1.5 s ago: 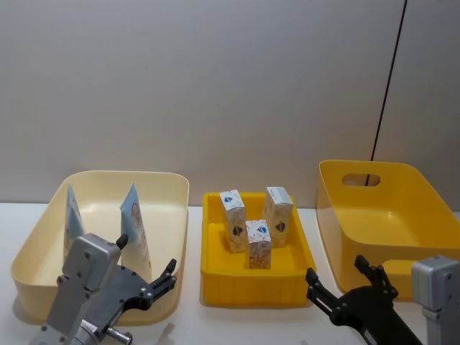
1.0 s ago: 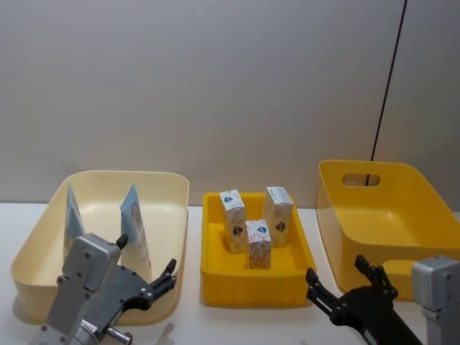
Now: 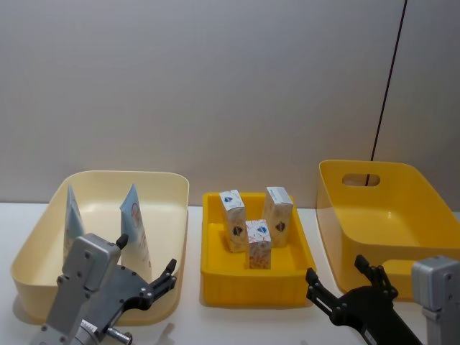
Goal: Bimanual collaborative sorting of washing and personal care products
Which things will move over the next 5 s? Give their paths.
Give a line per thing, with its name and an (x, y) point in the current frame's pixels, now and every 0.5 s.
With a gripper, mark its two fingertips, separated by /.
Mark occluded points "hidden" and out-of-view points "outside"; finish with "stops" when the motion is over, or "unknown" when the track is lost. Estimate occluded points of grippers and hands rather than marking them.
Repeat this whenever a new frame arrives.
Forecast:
blue and white cleanser tube: (135, 236) (135, 236) (135, 236) (135, 236) (135, 236) (135, 236) (135, 236) (136, 234) (139, 224) (143, 213) (170, 210)
robot's left gripper: (125, 235)/(171, 260) (125, 235)/(171, 260) (109, 232)/(157, 252) (102, 227)/(149, 244) (101, 224)/(146, 239) (104, 216)/(149, 230) (114, 215)/(155, 227) (126, 217)/(149, 224) (133, 219)/(144, 222) (139, 198)/(150, 203) (160, 176)/(170, 182)

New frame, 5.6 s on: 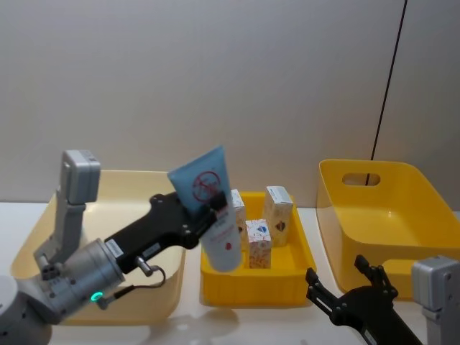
blue and white cleanser tube: (211, 208) (238, 219) (245, 222) (247, 224) (248, 224) (248, 224) (248, 224) (249, 224) (251, 224) (283, 211) (344, 174)
robot's left gripper: (209, 183)/(218, 190) (240, 195)/(248, 203) (250, 199)/(258, 207) (252, 200)/(260, 208) (253, 200)/(261, 208) (253, 200)/(261, 208) (253, 200)/(261, 208) (253, 200)/(261, 208) (252, 198)/(265, 210) (246, 191)/(272, 217) (243, 189)/(274, 220)
robot's right gripper: (309, 271)/(357, 257) (309, 272)/(357, 257) (303, 277)/(347, 258) (286, 296)/(324, 267) (261, 297)/(299, 262) (240, 277)/(283, 244) (230, 260)/(275, 229) (232, 248)/(265, 227) (234, 244)/(263, 226) (264, 231)/(289, 218) (320, 192)/(343, 184)

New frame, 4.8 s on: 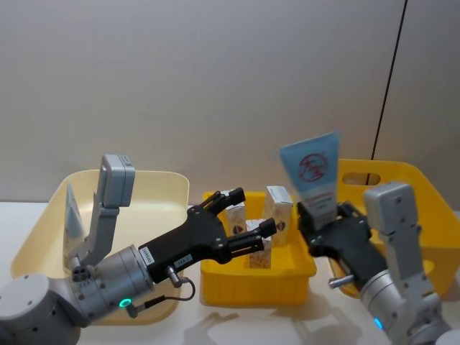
blue and white cleanser tube: (316, 190) (386, 149) (421, 148) (415, 162) (403, 177) (406, 206) (402, 226) (395, 230) (391, 231) stops
robot's left gripper: (243, 189)/(274, 220) (243, 189)/(274, 220) (243, 189)/(274, 220) (243, 189)/(274, 220) (243, 189)/(274, 220) (243, 189)/(274, 220) (243, 189)/(274, 220) (243, 189)/(274, 220) (243, 189)/(274, 220) (243, 190)/(274, 220) (230, 200)/(263, 229)
robot's right gripper: (297, 209)/(321, 199) (362, 165)/(386, 160) (411, 156)/(436, 155) (400, 175)/(424, 175) (389, 193)/(412, 193) (377, 201)/(417, 200) (372, 204)/(421, 203) (371, 197)/(420, 196) (369, 168)/(420, 167) (366, 149)/(419, 149) (355, 174)/(406, 171)

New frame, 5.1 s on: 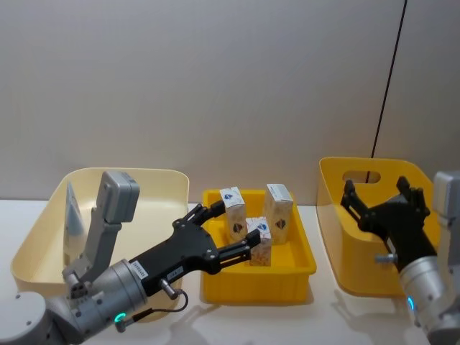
robot's left gripper: (226, 203)/(260, 231) (199, 216)/(237, 244) (169, 227)/(210, 253) (137, 234)/(182, 258) (125, 235)/(171, 260) stops
robot's right gripper: (350, 184)/(401, 179) (328, 230)/(377, 221) (310, 270)/(358, 256) (309, 271)/(356, 257) (301, 265)/(347, 251) (282, 253)/(327, 240) (260, 243)/(303, 231) (246, 236)/(290, 224) (236, 236)/(278, 224) (232, 240)/(274, 230) (238, 241)/(268, 234)

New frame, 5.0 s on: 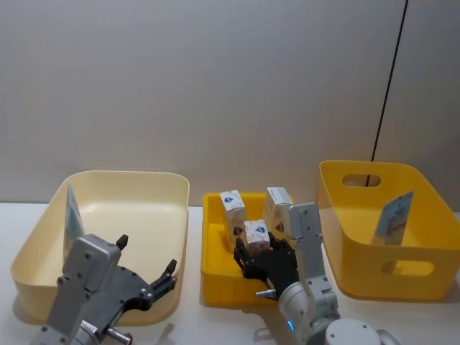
pink patterned carton: (257, 249) (257, 245) (269, 215) (325, 165) (404, 133) (454, 134) (458, 155) (459, 176) (444, 196) (424, 224) (410, 250)
robot's right gripper: (238, 241)/(268, 234) (245, 238)/(262, 234) (255, 204)/(273, 201) (305, 153)/(325, 152) (395, 118)/(418, 120) outside outside outside (441, 181)/outside (418, 191)/(449, 194) (403, 193)/(453, 198)

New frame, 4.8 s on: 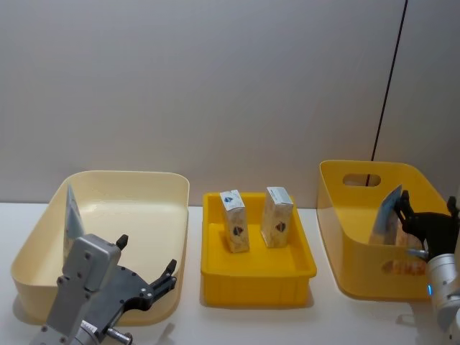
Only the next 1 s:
robot's right gripper: (407, 193)/(451, 197) (402, 185)/(452, 190) (401, 169)/(452, 174)

